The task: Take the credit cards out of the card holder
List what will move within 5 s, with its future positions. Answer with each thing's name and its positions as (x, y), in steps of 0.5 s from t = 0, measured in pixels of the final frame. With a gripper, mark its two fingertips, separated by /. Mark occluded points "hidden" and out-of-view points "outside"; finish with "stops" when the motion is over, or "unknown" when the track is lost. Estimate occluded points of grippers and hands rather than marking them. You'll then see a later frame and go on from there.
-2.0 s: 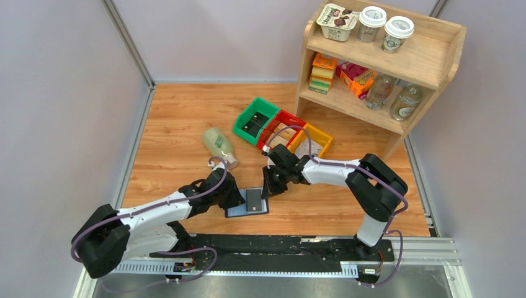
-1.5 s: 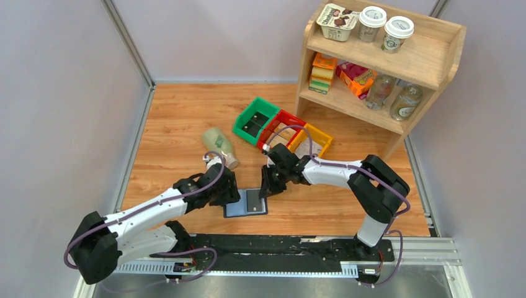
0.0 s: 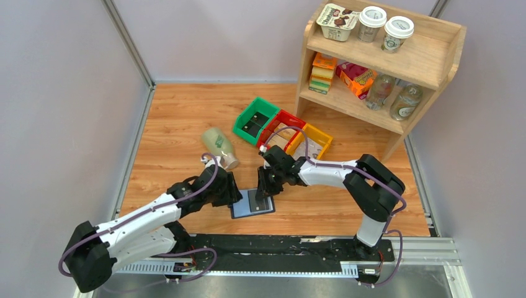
robot's left gripper: (230, 199)/(241, 196) (241, 201)/(250, 197) (244, 201)/(252, 196) (247, 200)/(251, 197) (248, 200)/(248, 200) (249, 197)/(249, 197) (249, 197)/(250, 197) (245, 200)/(252, 196) (253, 192)/(253, 192) stops

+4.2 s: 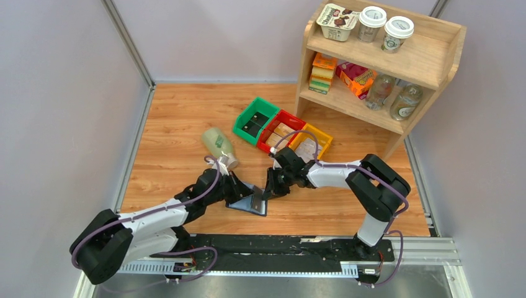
black credit card: (257, 199) (256, 199) (251, 200) (244, 201) (243, 203) (244, 202) (239, 201) (227, 193) (234, 179) (243, 178) (245, 169)
robot's left gripper: (255, 192)/(255, 192) (256, 194)/(256, 194) (247, 195)/(247, 195) (239, 197)/(239, 197) (238, 199)/(238, 199) (239, 197)/(239, 196) (234, 197)/(234, 197) (224, 188)/(224, 188) (232, 174)/(232, 174) (242, 174)/(242, 174) (239, 165)/(240, 167)
robot's right gripper: (263, 198)/(264, 198) (263, 198)/(264, 198) (259, 199)/(260, 199) (256, 198)/(257, 198) (256, 198)/(257, 198) (256, 198)/(257, 198) (257, 198)/(257, 198) (262, 194)/(265, 194) (259, 168)/(272, 156) (253, 177)/(256, 161) (251, 170)/(251, 170)

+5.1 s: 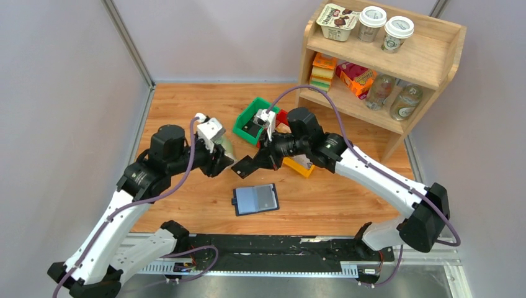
black credit card: (245, 166) (257, 134) (256, 124) stops
robot's left gripper: (226, 152)/(234, 161) (174, 155)/(198, 156) (171, 156)/(194, 155) (171, 155)/(195, 155) (193, 157)/(215, 160) (218, 179)/(237, 180) (225, 199)/(240, 198) (233, 201)/(240, 201) (237, 202)/(239, 202) (237, 202)/(239, 202) (227, 195)/(234, 193)
robot's right gripper: (251, 163)/(251, 163) (260, 129)/(260, 129) (257, 113)/(257, 113) (253, 114)/(259, 117) (262, 114)/(280, 119) (262, 178)/(279, 176) (264, 194)/(273, 192) (264, 198)/(272, 196) (253, 199)/(260, 198) (240, 203)/(247, 201) (240, 200)/(248, 198)

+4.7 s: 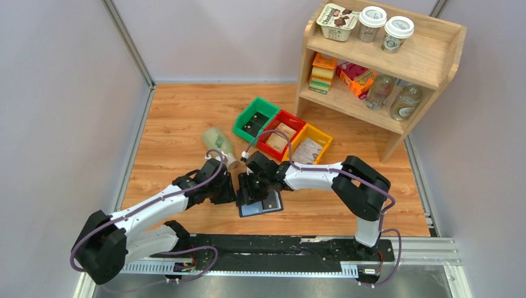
blue card holder: (260, 200) (260, 200) (260, 200) (259, 200) (257, 201) (253, 203) stops
black credit card: (269, 198) (269, 198) (269, 198) (267, 199) (265, 199) (261, 200) (261, 200) (260, 200) (260, 200) (259, 201) (256, 202)
robot's left gripper: (232, 200)/(237, 199) (230, 189)/(237, 187) (249, 190)/(255, 189) (251, 197)/(253, 197) (255, 197)/(256, 197) (249, 196)/(250, 195) (230, 196)/(240, 195) (227, 202)/(232, 202) stops
robot's right gripper: (239, 204)/(247, 202) (246, 189)/(255, 187) (270, 189)/(279, 188) (268, 195)/(276, 194) (266, 195)/(272, 194) (266, 196)/(268, 196) (264, 194)/(271, 193) (263, 192)/(270, 191) (262, 196)/(268, 195) (259, 195)/(265, 194) (261, 198)/(264, 197)

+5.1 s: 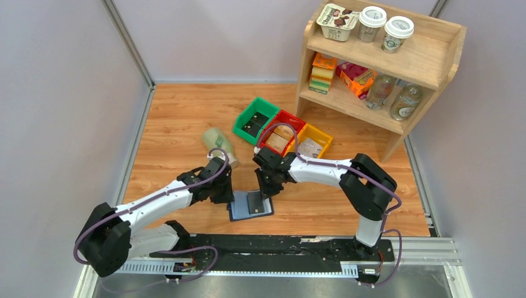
blue card holder: (250, 205) (246, 205) (245, 205) (245, 205) (244, 203) (244, 203) (241, 207) (238, 209) (245, 208) stops
black credit card: (256, 203) (251, 203) (250, 203) (250, 203) (250, 202) (251, 202) (246, 205) (243, 207) (252, 204) stops
robot's left gripper: (231, 200)/(234, 200) (228, 190)/(238, 188) (236, 200)/(244, 197) (242, 200)/(248, 197) (246, 200)/(247, 199) (246, 197)/(246, 197) (240, 199)/(240, 199) (230, 201)/(230, 201) (231, 202)/(231, 202) (238, 194)/(238, 194) (238, 197)/(245, 194)

